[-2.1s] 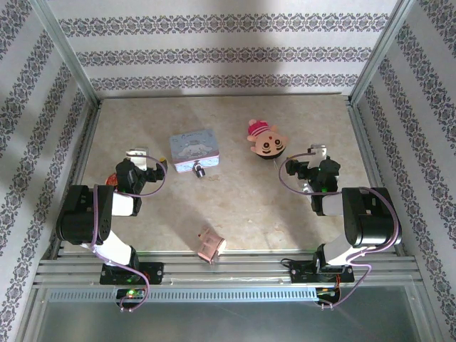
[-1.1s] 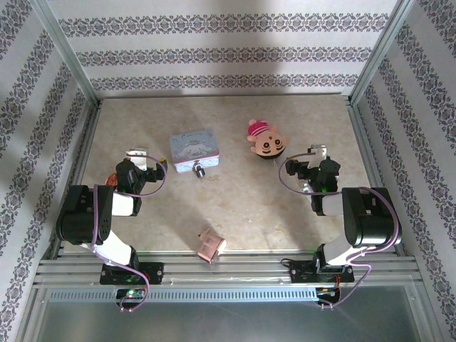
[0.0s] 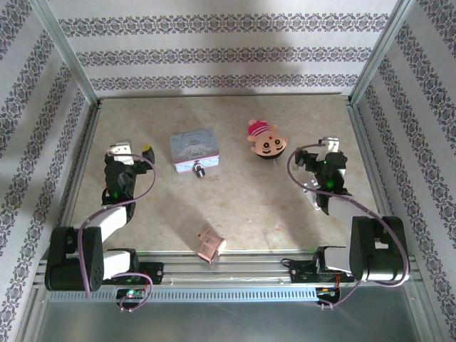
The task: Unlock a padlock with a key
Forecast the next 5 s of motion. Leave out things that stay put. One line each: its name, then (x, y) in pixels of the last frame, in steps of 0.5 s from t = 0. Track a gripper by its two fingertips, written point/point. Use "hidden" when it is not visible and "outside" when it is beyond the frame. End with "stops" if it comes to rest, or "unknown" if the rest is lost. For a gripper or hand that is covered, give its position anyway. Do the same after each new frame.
robot's left gripper: (120, 148)/(146, 145) (110, 152)/(136, 144) (114, 158)/(138, 149) (120, 159)/(143, 151) stops
robot's right gripper: (304, 145)/(329, 148) (310, 151)/(334, 158) (292, 160)/(310, 166) (289, 157)/(302, 162) (293, 160)/(302, 164) (293, 163)/(301, 167) (295, 164)/(299, 166) (295, 164)/(298, 166) stops

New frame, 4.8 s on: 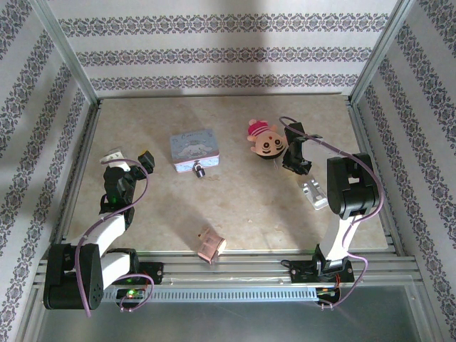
small silver key: hidden hidden hidden hidden (229, 149) (225, 151) (221, 156) (219, 156) (217, 156) (216, 153) (218, 151)
robot's left gripper: (122, 158)/(145, 150) (122, 158)/(145, 150) (119, 156)/(141, 147) (131, 143)/(151, 136) (162, 124)/(176, 126) (204, 137)/(210, 141) (220, 145)/(222, 149) (220, 146)/(221, 146) (218, 147)/(218, 147) (216, 144)/(216, 145) (218, 140)/(218, 140)
robot's right gripper: (293, 165)/(297, 167) (294, 168)/(294, 168) (289, 163)/(289, 163) (263, 149)/(263, 149) (237, 148)/(237, 147) (226, 150)/(226, 150) (222, 152)/(222, 152) (221, 153)/(221, 153) (221, 153)/(224, 150) (226, 152)/(231, 147) (227, 151)/(231, 146)

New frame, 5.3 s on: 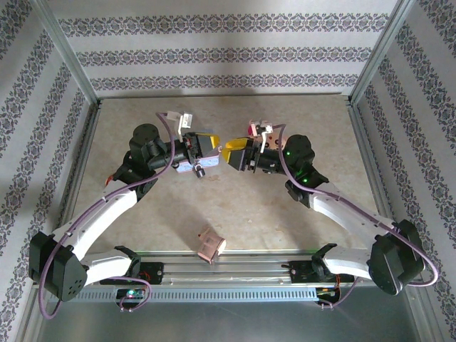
small silver key: (219, 149) hidden hidden hidden hidden hidden hidden (223, 154) (237, 168) (245, 177) (248, 178)
robot's left gripper: (218, 138)/(218, 138) (219, 137)/(219, 137) (218, 136)/(218, 136) (217, 135)/(217, 135) (216, 135)/(216, 135) (215, 133)/(215, 133) (209, 130)/(215, 131) (191, 135)/(207, 133) (190, 162)/(215, 161) (183, 180)/(207, 176) (187, 176)/(211, 174)
robot's right gripper: (222, 150)/(226, 143) (216, 145)/(219, 141) (216, 144)/(218, 140) (215, 145)/(217, 141) (216, 144)/(217, 142) (217, 142)/(217, 142) (217, 142)/(217, 142) (226, 154)/(226, 154) (242, 172)/(242, 172) (246, 178)/(246, 178) (248, 178)/(248, 178)

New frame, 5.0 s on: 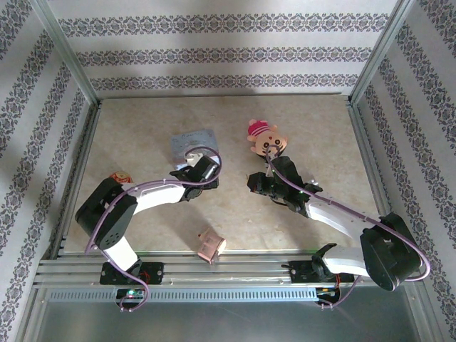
small silver key: (248, 178) (250, 178) (251, 178) (250, 179) (249, 179) (248, 180) (247, 181) (237, 188) (228, 191) (225, 188) (223, 185)
blue tin box: (195, 150) (195, 150) (195, 149) (195, 148) (196, 146) (197, 145) (201, 149) (205, 154) stops
robot's left gripper: (187, 176)/(211, 174) (191, 173)/(209, 171) (194, 169)/(208, 168) (195, 166)/(206, 164) (197, 164)/(204, 163) (200, 163)/(206, 162) (209, 171)/(214, 168) (215, 178)/(219, 174) (218, 177)/(223, 172) stops
robot's right gripper: (248, 178)/(248, 178) (250, 178)/(250, 178) (250, 179)/(250, 179) (250, 179)/(250, 179) (249, 179)/(249, 179) (249, 181)/(249, 181) (246, 182)/(247, 182) (237, 189)/(237, 189) (229, 193)/(229, 193) (224, 186)/(224, 186) (223, 184)/(223, 184)

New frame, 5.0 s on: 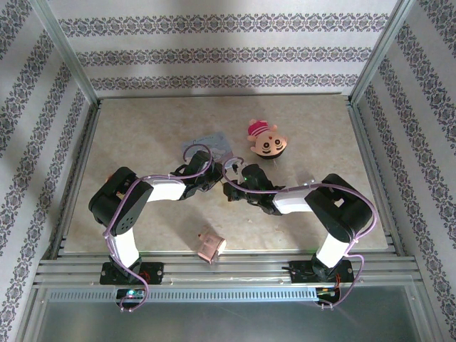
robot's right gripper: (223, 184)/(223, 184) (224, 183)/(224, 183) (226, 182)/(226, 182) (225, 181)/(225, 181) (225, 180)/(225, 180) (226, 179)/(226, 179) (225, 179)/(225, 179) (225, 178)/(225, 178) (225, 177)/(225, 177) (225, 175)/(225, 175) (223, 174)/(223, 174)

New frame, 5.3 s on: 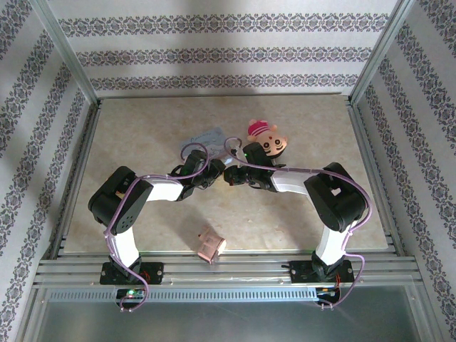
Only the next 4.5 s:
robot's left gripper: (221, 171)/(225, 167) (222, 171)/(226, 166) (223, 171)/(226, 167) (222, 170)/(225, 166) (223, 170)/(226, 166) (223, 170)/(227, 166) (224, 171)/(227, 166) (223, 171)/(228, 163) (224, 173)/(233, 159) (218, 175)/(229, 164)

